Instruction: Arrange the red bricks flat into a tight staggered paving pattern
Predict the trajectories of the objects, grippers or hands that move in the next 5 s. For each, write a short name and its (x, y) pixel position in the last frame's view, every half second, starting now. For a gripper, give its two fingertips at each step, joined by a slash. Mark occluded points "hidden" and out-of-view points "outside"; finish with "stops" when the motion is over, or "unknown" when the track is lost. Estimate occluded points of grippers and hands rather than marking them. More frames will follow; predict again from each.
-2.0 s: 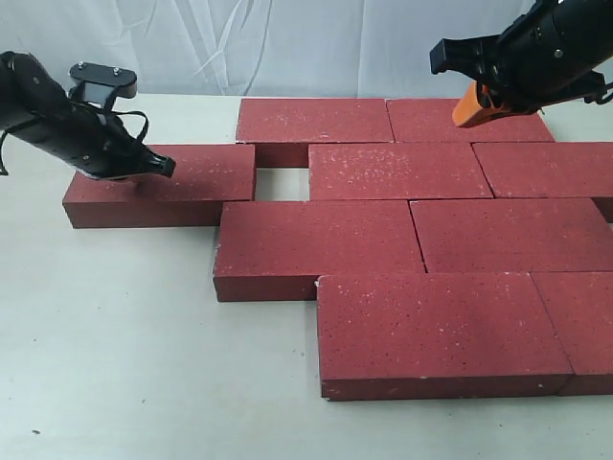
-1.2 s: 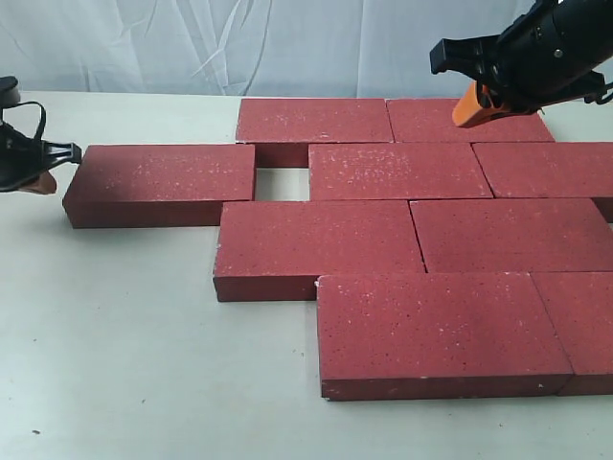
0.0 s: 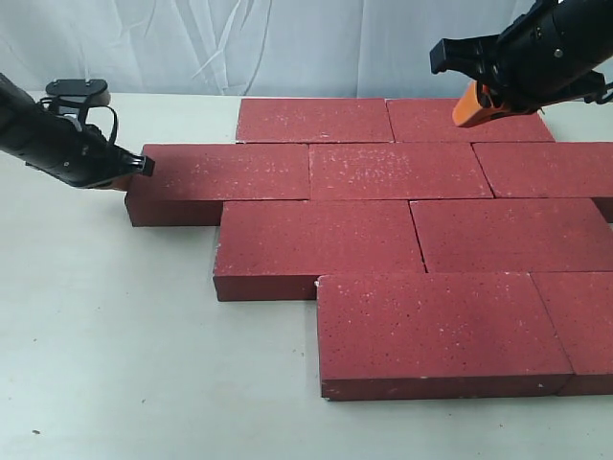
robot's left gripper: (134, 184)/(135, 184) (118, 185)/(118, 185) (85, 162)/(85, 162) (54, 134)/(54, 134) (11, 161)/(11, 161) outside outside stops
robot's right gripper: (458, 119)/(458, 119) (458, 119)/(458, 119) (458, 123)/(458, 123) (472, 144)/(472, 144) (482, 192)/(482, 192) (533, 196)/(533, 196) (600, 192)/(600, 192) outside outside outside outside

